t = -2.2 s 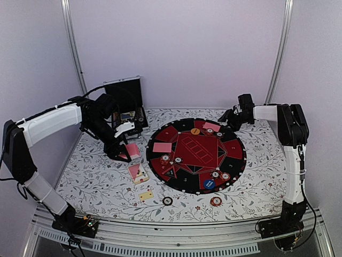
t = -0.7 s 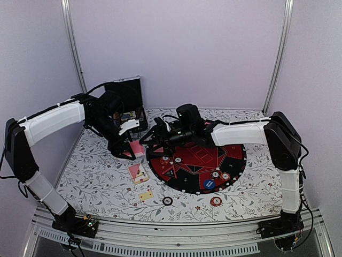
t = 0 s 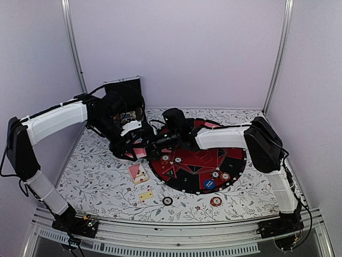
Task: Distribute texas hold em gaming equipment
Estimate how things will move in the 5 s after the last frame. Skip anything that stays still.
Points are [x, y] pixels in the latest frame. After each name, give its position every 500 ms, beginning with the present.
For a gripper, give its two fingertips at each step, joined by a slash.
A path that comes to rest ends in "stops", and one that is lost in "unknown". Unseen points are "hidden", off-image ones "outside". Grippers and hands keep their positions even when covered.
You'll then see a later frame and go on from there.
red-backed playing card: [137, 149] [137, 149] [138, 149] [140, 149] [143, 149] [166, 146] [199, 150] [230, 157] [230, 161] stops
robot's right gripper: [128, 146]/[137, 157] [131, 149]/[139, 159] [137, 147]/[143, 154] [142, 145]/[146, 150] [149, 145]/[149, 145] [169, 140]/[169, 140] [219, 150]/[219, 150] [235, 154]/[235, 154] [235, 159]/[236, 160] [236, 147]/[247, 160] [214, 120]/[223, 134]

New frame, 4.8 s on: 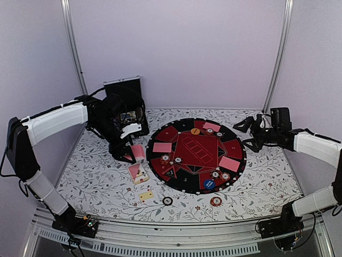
red-backed playing card: [135, 152] [135, 150] [136, 149] [137, 149] [137, 149] [141, 148] [149, 147] [158, 143] [165, 137] [165, 144] [168, 145]
robot's right gripper: [233, 127]/[241, 142] [169, 133]/[179, 144] [139, 145]/[149, 155] [127, 150]/[136, 160] [134, 149]/[140, 157] [141, 147]/[144, 151] [153, 149]/[153, 149] [164, 138]/[164, 138] [166, 136]/[166, 136] [166, 141]/[168, 144] [169, 139]/[176, 144]

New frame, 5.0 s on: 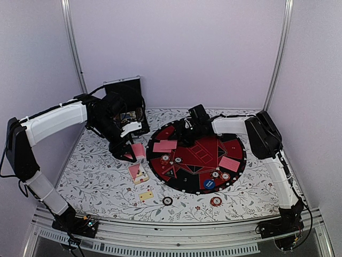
red-backed playing card: [135, 150] [135, 150] [135, 150] [135, 150] [135, 150] [136, 149] [136, 149] [137, 148] [138, 149] [142, 148] [154, 142]
robot's right gripper: [169, 139]/[175, 144] [171, 140]/[181, 146] [169, 141]/[178, 148] [164, 142]/[172, 149] [162, 137]/[170, 145] [143, 146]/[151, 155] [135, 146]/[143, 155] [127, 150]/[135, 160] [133, 149]/[139, 158] [142, 144]/[145, 150] [153, 145]/[153, 145]

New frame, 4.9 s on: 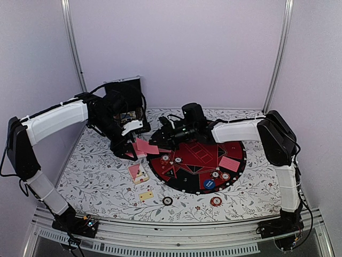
red-backed playing card: [148, 147] [172, 130] [197, 115] [210, 121] [214, 125] stops
robot's right gripper: [150, 143]/[152, 146] [162, 136]/[162, 136] [204, 110]/[204, 110] [217, 115]/[217, 115] [218, 122]/[220, 125] [222, 112]/[230, 121] [185, 120]/[195, 131] [148, 146]/[157, 157] [137, 145]/[146, 156] [129, 148]/[137, 159] [137, 146]/[142, 155]

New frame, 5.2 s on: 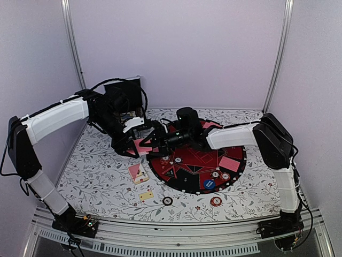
red-backed playing card: [141, 146] [146, 144] [157, 142] [199, 147] [217, 156] [231, 163] stops
robot's right gripper: [142, 145]/[146, 152] [150, 143]/[151, 145] [163, 140]/[163, 140] [205, 145]/[205, 145] [233, 157]/[233, 157] [238, 161]/[238, 162] [238, 148]/[250, 161] [229, 131]/[240, 146] [167, 135]/[179, 147] [139, 147]/[149, 159] [130, 145]/[139, 157]

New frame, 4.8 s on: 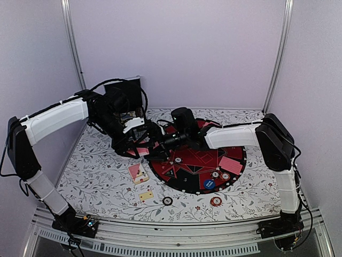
red-backed playing card: [138, 147] [139, 147] [140, 147] [143, 147] [145, 148] [149, 147] [155, 146] [167, 134] [181, 120] hidden hidden
red-backed playing card: hidden hidden hidden hidden hidden hidden [141, 184] [140, 190] [139, 197] [139, 200] [139, 200]
robot's right gripper: [135, 146]/[144, 158] [128, 148]/[137, 159] [133, 148]/[138, 156] [138, 146]/[140, 150] [141, 146]/[142, 149] [146, 147]/[147, 149] [154, 144]/[155, 147] [156, 146]/[156, 147] [178, 124]/[178, 124] [195, 124]/[195, 124] [187, 129]/[188, 129]

